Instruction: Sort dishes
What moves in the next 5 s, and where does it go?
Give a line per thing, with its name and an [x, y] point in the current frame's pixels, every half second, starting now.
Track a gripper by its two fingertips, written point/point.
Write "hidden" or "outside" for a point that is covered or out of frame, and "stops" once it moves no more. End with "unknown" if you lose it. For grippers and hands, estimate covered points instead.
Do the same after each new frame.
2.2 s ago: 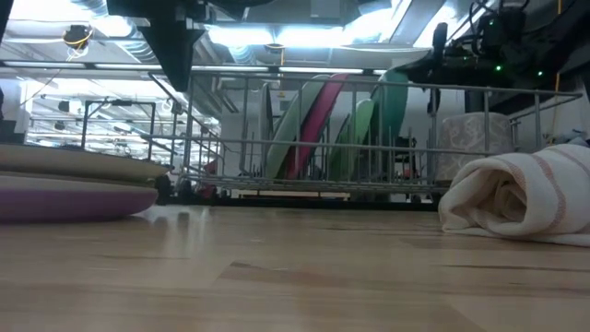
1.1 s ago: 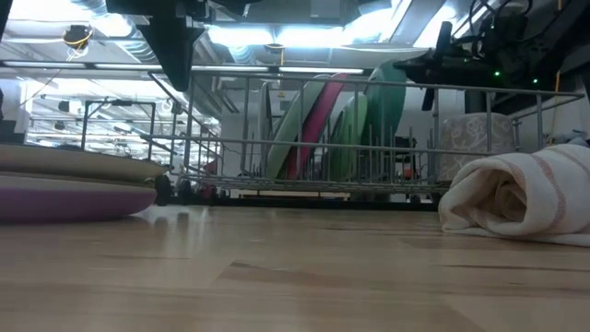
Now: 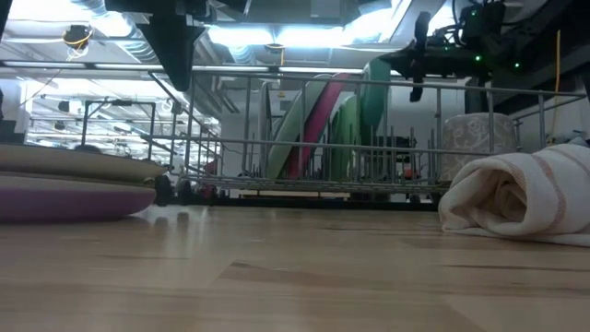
teal bowl: [373, 101] [372, 107] [373, 136] [374, 141] [376, 142] [383, 143] stops
robot's left gripper: [183, 90]/[183, 90] [183, 90]/[183, 90] [183, 89]/[182, 89] [183, 89]/[181, 89] [181, 87]/[180, 88] [179, 85]/[177, 86] [173, 77]/[171, 78] [166, 43]/[165, 43] [145, 24]/[144, 24] outside outside
robot's right gripper: [379, 59]/[379, 60] [378, 69]/[378, 70] [377, 97]/[377, 98] [380, 104]/[381, 110] [382, 107]/[386, 119] [395, 106]/[399, 118] [408, 98]/[412, 110] [414, 90]/[418, 102] [419, 47]/[419, 62] outside/[420, 8] outside

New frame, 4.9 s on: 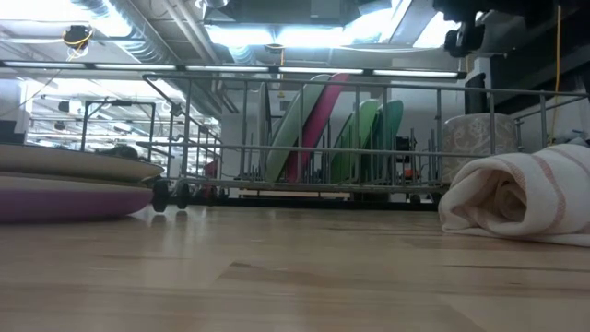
white plate with blue face: [63, 164] [63, 164] [63, 164] [63, 164] [63, 164] [54, 163] [47, 148] [45, 125] [44, 114] stops
robot's right gripper: outside outside outside outside/[414, 19] outside/[404, 19] outside/[401, 21] outside/[401, 21] outside outside outside [143, 19]/[155, 41]

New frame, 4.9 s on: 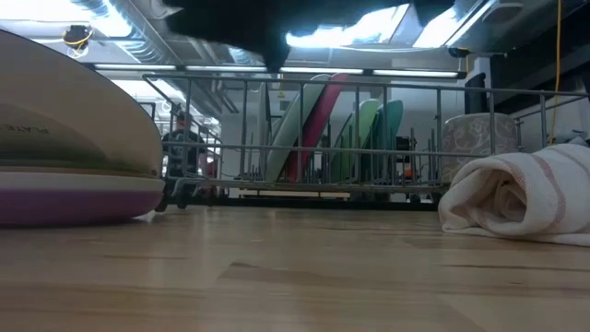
white plate with blue face: [44, 111] [44, 111] [43, 112] [42, 113] [42, 112] [42, 110] [42, 109] [33, 87] [33, 69] [44, 47] [70, 24]
robot's right gripper: outside/[172, 28] [83, 66]/[104, 76] [99, 81]/[119, 84] [104, 83]/[121, 85] [83, 85]/[103, 87] [11, 114]/[43, 111] [27, 114]/[37, 111] [1, 53]/[8, 53] outside outside outside

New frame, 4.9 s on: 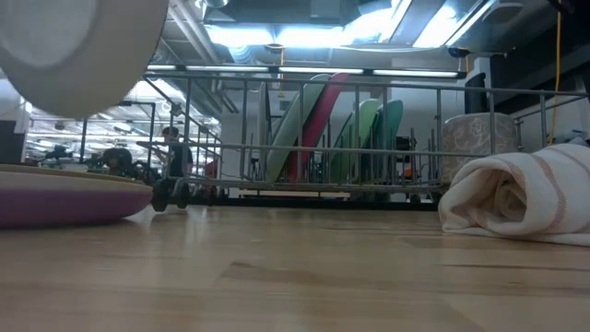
white plate with blue face: [70, 24] hidden [203, 8] [257, 30] [289, 54] [278, 84] [269, 107] [264, 116] stops
robot's left gripper: outside outside outside [102, 20]/[102, 20] [105, 22]/[105, 22] [102, 23]/[102, 23] [102, 23]/[102, 23] [100, 24]/[100, 24] [88, 19]/[88, 19] stops
robot's right gripper: outside outside outside outside [292, 16]/[293, 18] [283, 39]/[285, 41] [271, 72]/[276, 75] [267, 70]/[275, 75] [271, 73]/[278, 78] [273, 72]/[280, 77] [283, 79]/[289, 84]

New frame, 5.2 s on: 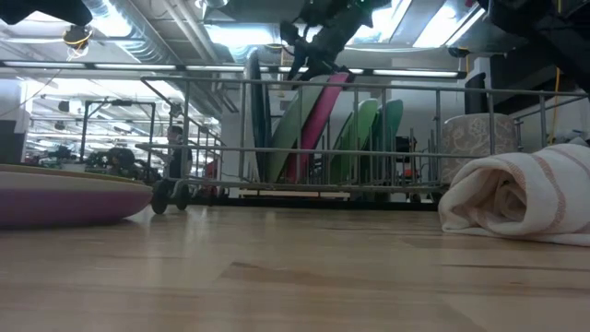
robot's left gripper: [84, 17]/[84, 17] [82, 16]/[82, 16] [19, 30]/[19, 30] outside [22, 75]/outside outside outside outside outside outside outside
robot's right gripper: [288, 84]/[294, 89] [292, 57]/[297, 62] outside outside [437, 42]/[439, 45] [427, 119]/[430, 123] [385, 86]/[390, 96] [384, 86]/[390, 96] [381, 84]/[386, 94] stops

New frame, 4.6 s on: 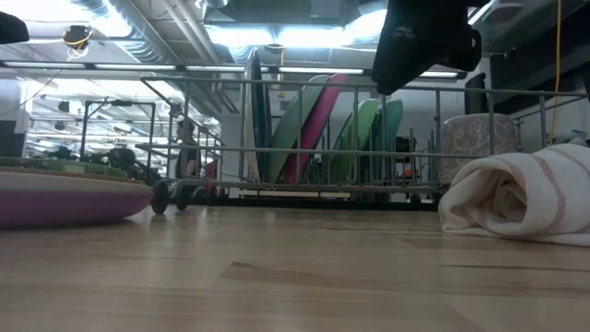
transparent green plate: [43, 169] [45, 169] [46, 170] [47, 170] [47, 170] [47, 170] [50, 169] [53, 152] [68, 105] [91, 62] [106, 49]
robot's left gripper: outside outside outside outside outside outside [7, 181]/outside [4, 161]/[4, 161] outside outside outside
robot's right gripper: [380, 83]/[386, 93] [380, 83]/[386, 94] [380, 83]/[386, 93] [380, 83]/[386, 93] [380, 83]/[386, 93] [380, 83]/[386, 93] [380, 83]/[386, 93] [328, 29]/[333, 45] outside outside outside

